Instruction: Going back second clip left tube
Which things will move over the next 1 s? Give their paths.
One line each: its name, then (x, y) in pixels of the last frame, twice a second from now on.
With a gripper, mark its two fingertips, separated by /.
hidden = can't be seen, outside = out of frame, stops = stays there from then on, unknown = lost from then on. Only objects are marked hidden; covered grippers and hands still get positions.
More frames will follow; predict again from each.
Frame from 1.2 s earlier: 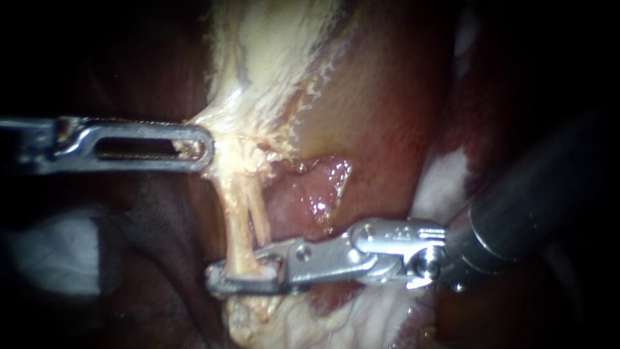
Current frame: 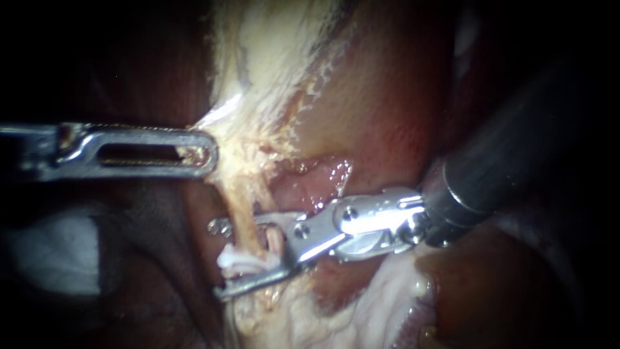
right gripper: (210, 227)/(217, 294) (296, 212)/(303, 285) (364, 186)/(372, 262)

